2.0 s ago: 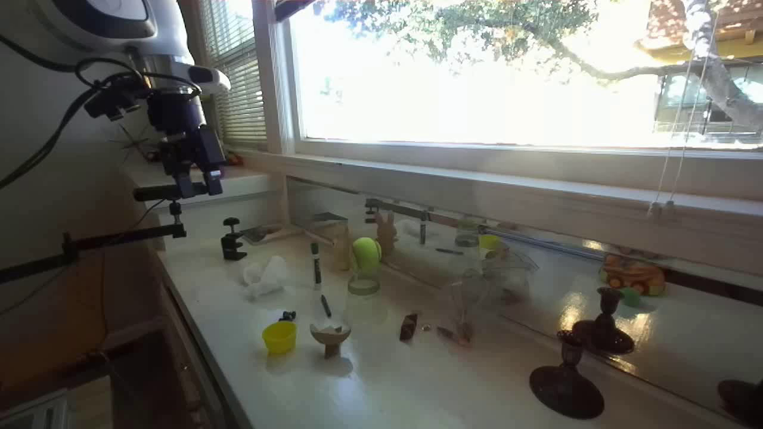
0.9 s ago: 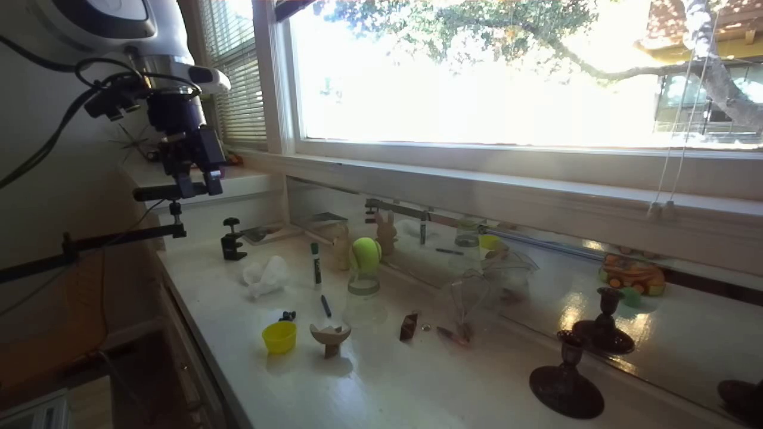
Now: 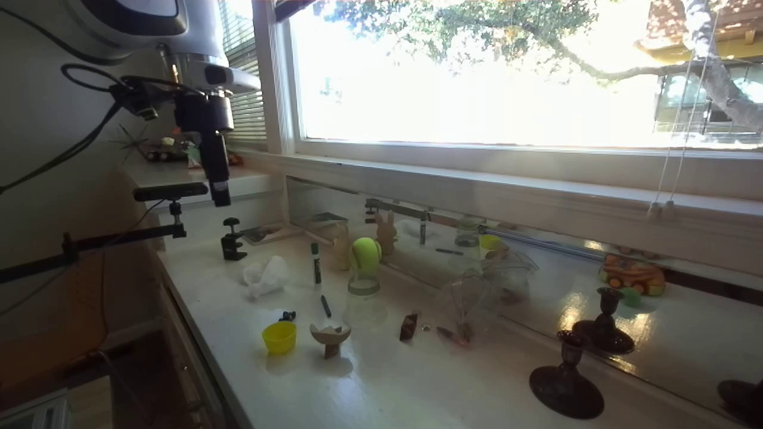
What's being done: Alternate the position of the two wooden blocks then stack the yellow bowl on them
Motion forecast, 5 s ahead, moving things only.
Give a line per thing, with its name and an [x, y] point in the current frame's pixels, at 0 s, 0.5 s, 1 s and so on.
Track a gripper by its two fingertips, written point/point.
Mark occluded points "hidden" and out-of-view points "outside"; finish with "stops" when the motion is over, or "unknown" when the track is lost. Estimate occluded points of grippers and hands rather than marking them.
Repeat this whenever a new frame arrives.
gripper: [224, 205]/[221, 200] [231, 208]/[230, 201] [243, 226]/[260, 215] [277, 242]/[310, 226] [302, 240]/[341, 221] [315, 254]/[355, 234] [399, 297]/[442, 268] [444, 323]/[479, 289] [442, 327]/[471, 291] [485, 374]/[489, 324] [510, 394]/[501, 335]

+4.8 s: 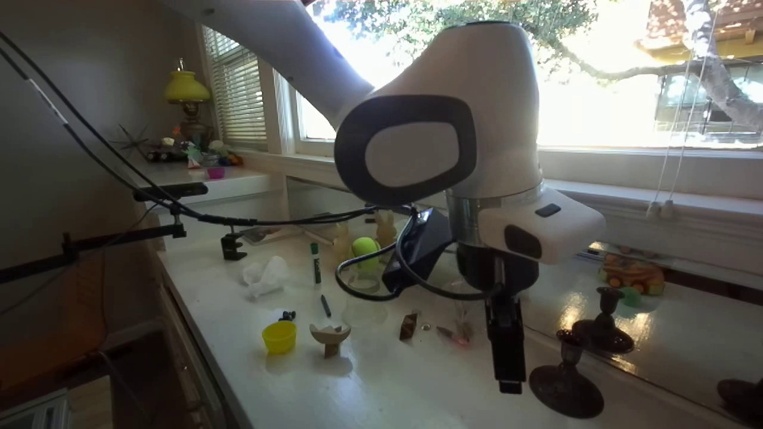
gripper: [510, 390]/[504, 334] [507, 402]/[496, 341] [505, 403]/[492, 343] [509, 419]/[489, 356] [505, 413]/[477, 354] [464, 391]/[446, 339] [415, 339]/[409, 300] [402, 334]/[401, 296] [359, 365]/[376, 327] [319, 356]/[346, 323] [322, 355]/[348, 321]

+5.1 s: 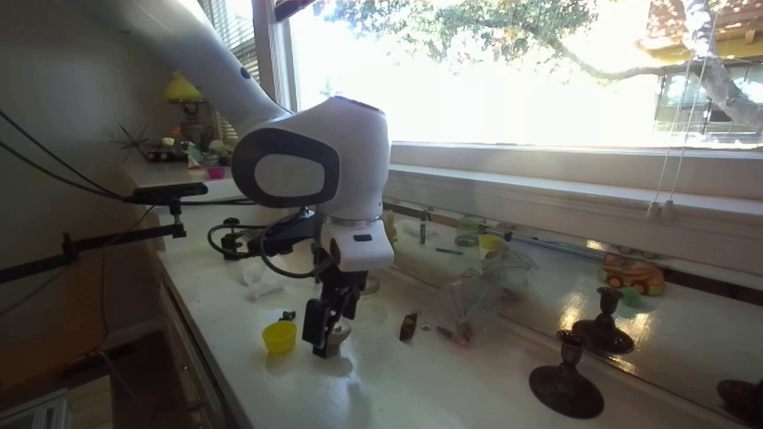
curved wooden block: [330, 335] [330, 335] [330, 335] [330, 335] [330, 335] [332, 335] [334, 335] [354, 342] [359, 362] [360, 372] [360, 372]
gripper: [321, 355]/[347, 320] [317, 347]/[341, 314] [314, 340]/[336, 309] [312, 343]/[333, 313] [315, 349]/[335, 320] [322, 348]/[330, 334] [326, 345]/[332, 336] [349, 353]/[357, 342] [350, 375]/[358, 363] [353, 382]/[361, 371] [345, 389]/[366, 360]

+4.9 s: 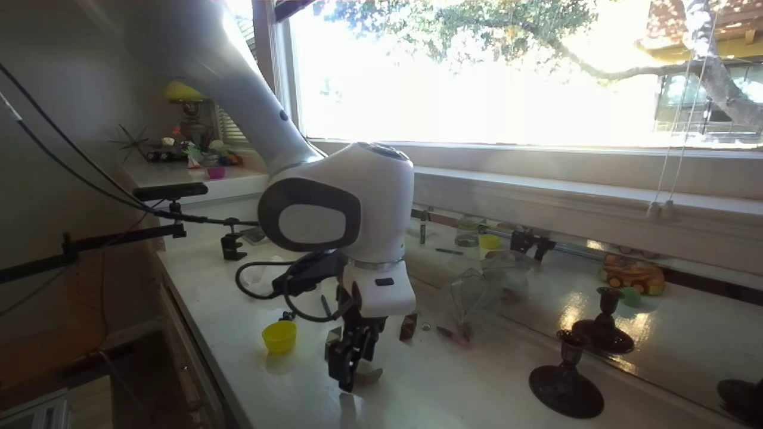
gripper: [346, 389]/[365, 361] [345, 372]/[366, 334] [334, 346]/[338, 307] [334, 344]/[336, 305] [338, 342]/[335, 304] [345, 337]/[322, 306] [362, 334]/[322, 312] [365, 328]/[321, 313] [368, 333]/[323, 322] [369, 337]/[322, 330] [365, 340]/[318, 334]

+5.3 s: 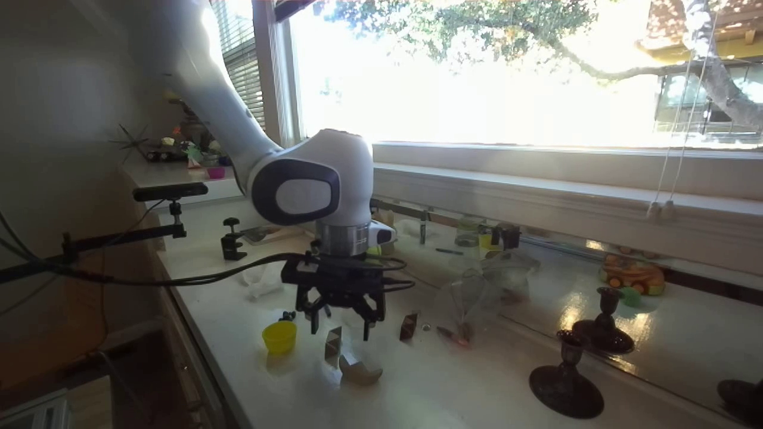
angular wooden block: [333, 346] [333, 346] [333, 346] [329, 344] [328, 341] [338, 340] [345, 343] [342, 347] [347, 352] [351, 357] [355, 360]
gripper: [364, 338]/[317, 332] [356, 338]/[309, 332] [350, 342]/[303, 335] [340, 345]/[311, 340] [332, 344]/[319, 342] [345, 339]/[332, 336] [355, 347]/[342, 341] [346, 347]/[333, 342] [341, 355]/[328, 350] [355, 362]/[342, 357] [356, 367]/[344, 361]

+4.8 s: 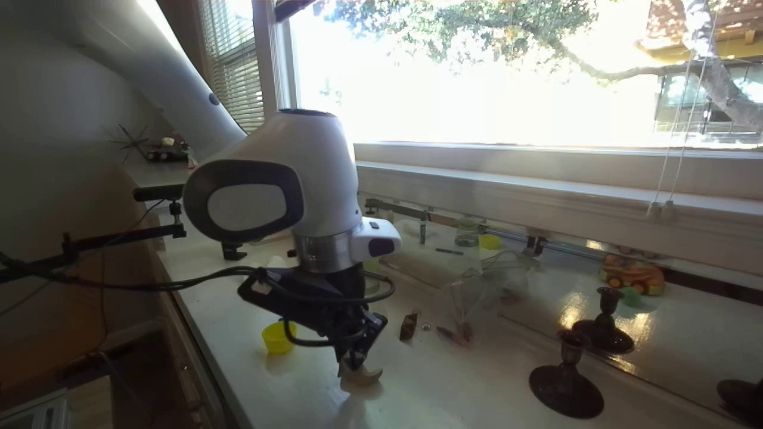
gripper: [356, 365]/[344, 360] [357, 367]/[344, 361] [363, 366]/[339, 356] [381, 353]/[338, 334] [342, 319]/[313, 300] [329, 317]/[303, 298] [312, 319]/[292, 300] [295, 332]/[280, 311] [283, 343]/[271, 320] [277, 344]/[268, 319] [284, 342]/[274, 317]

